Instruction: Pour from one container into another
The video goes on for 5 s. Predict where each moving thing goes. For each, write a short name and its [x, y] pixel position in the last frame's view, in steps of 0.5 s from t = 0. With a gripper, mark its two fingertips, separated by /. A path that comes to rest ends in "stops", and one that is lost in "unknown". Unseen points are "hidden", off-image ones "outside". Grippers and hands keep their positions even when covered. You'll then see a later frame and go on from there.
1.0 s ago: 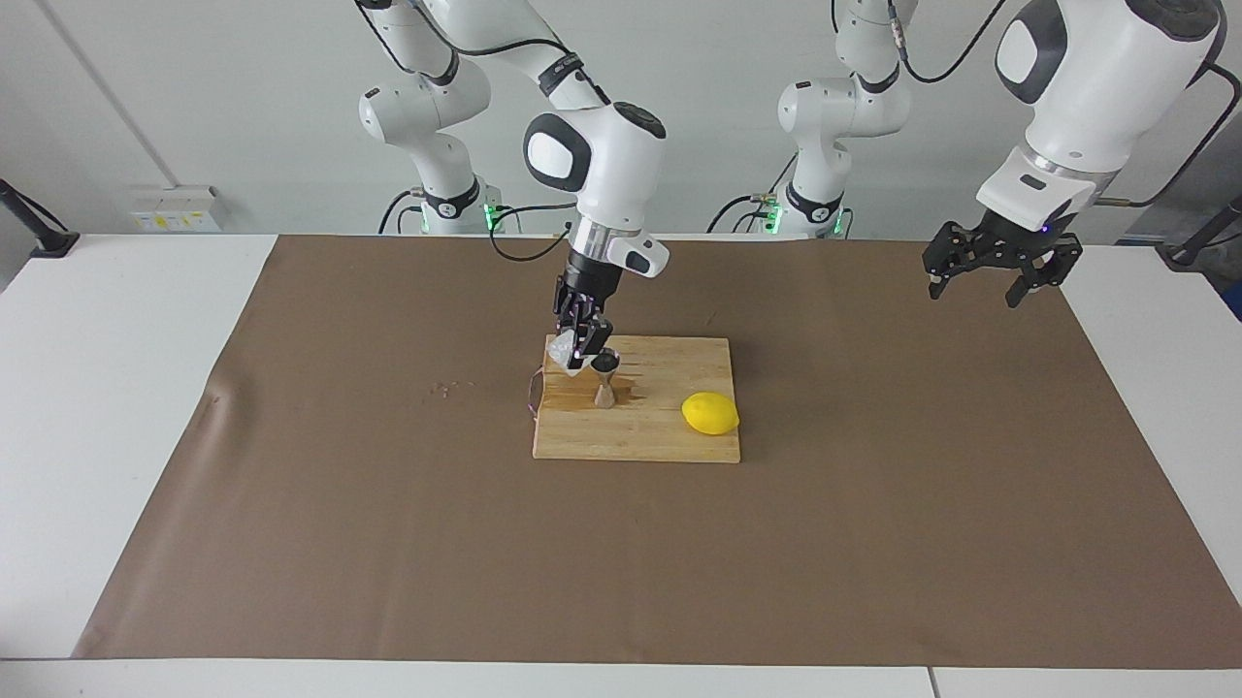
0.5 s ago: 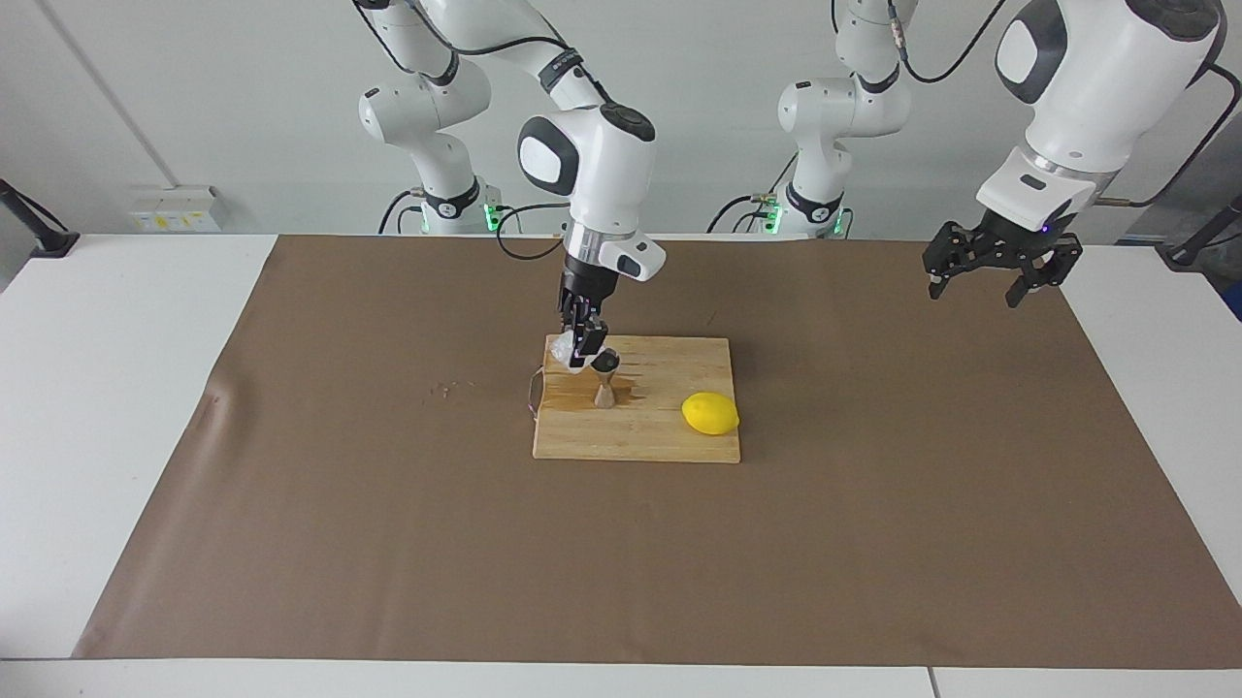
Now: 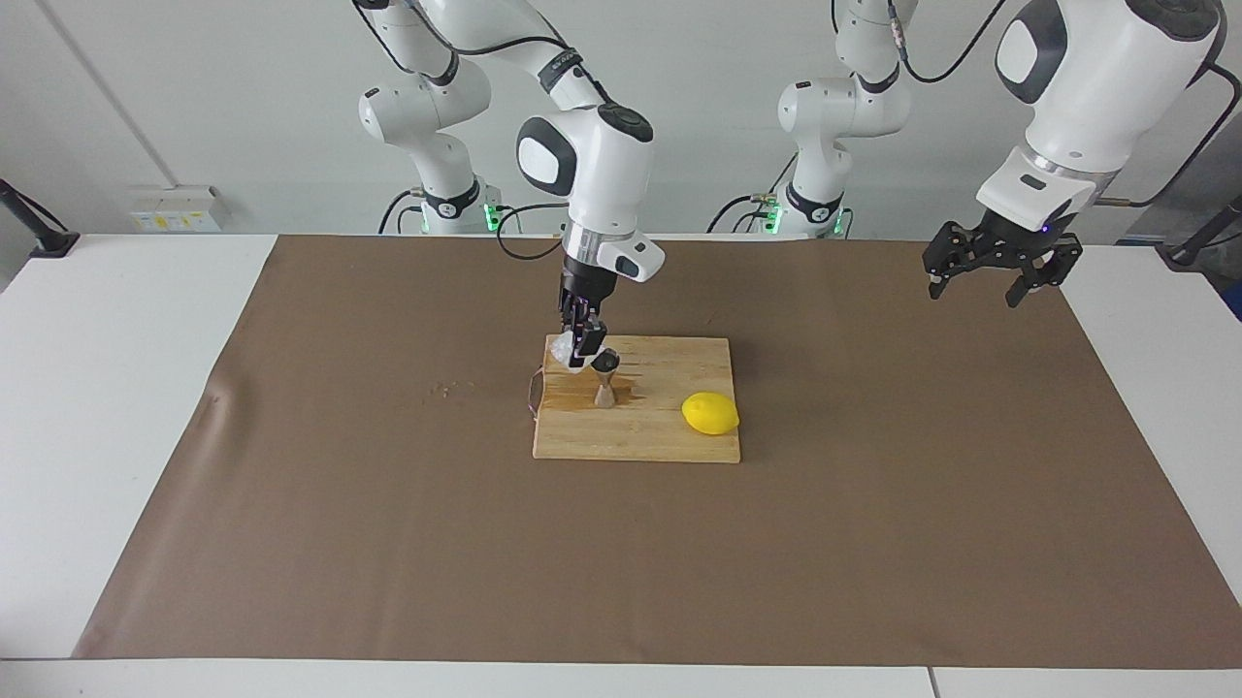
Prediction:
small clear cup: [569, 351] [560, 350] [547, 348] [503, 357] [449, 371] [418, 378] [386, 384] stops
robot's right gripper: [566, 369]/[561, 348] [562, 365]/[560, 344] [549, 366]/[550, 343] [491, 385]/[494, 360] [438, 396]/[442, 371] [397, 403]/[403, 379] [388, 404]/[394, 381] [390, 399]/[395, 376] [392, 396]/[399, 371] [385, 403]/[396, 360] [371, 383]/[391, 337]

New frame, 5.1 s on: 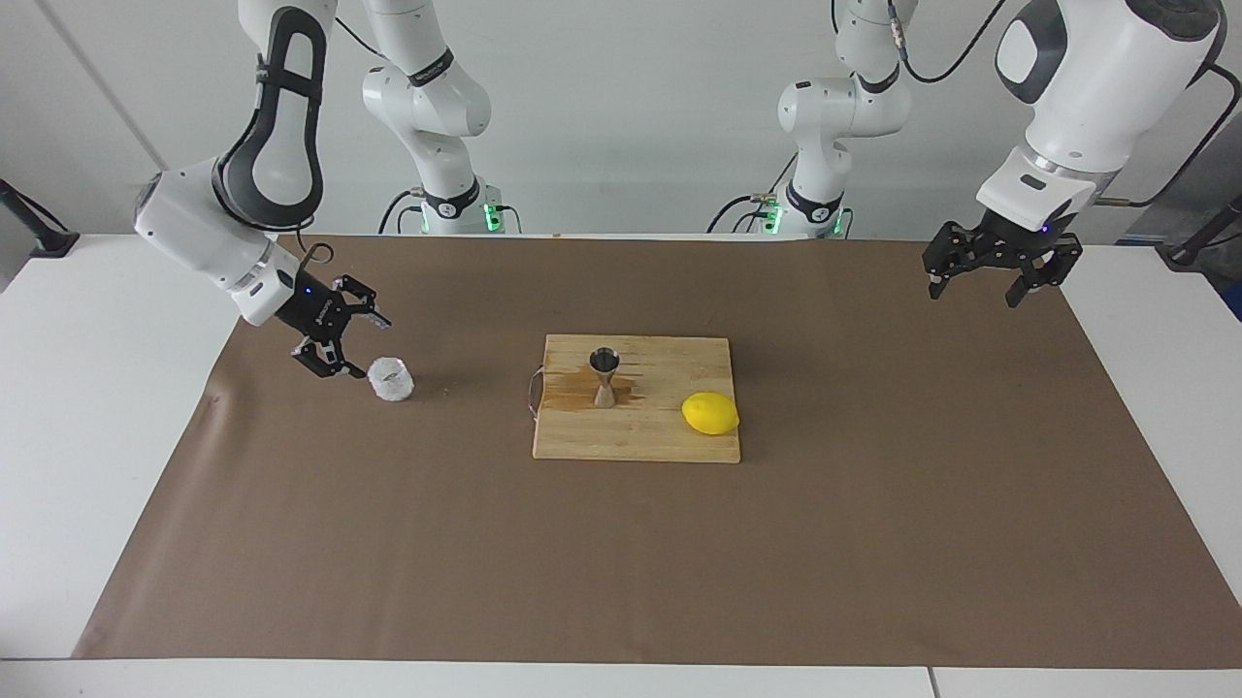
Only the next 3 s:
robot's right gripper: [367, 377]/[388, 331] [351, 340]/[394, 297] [324, 314]/[392, 292] [317, 280]/[386, 280] [334, 270]/[401, 275] [332, 271]/[398, 276] [310, 272]/[375, 279]

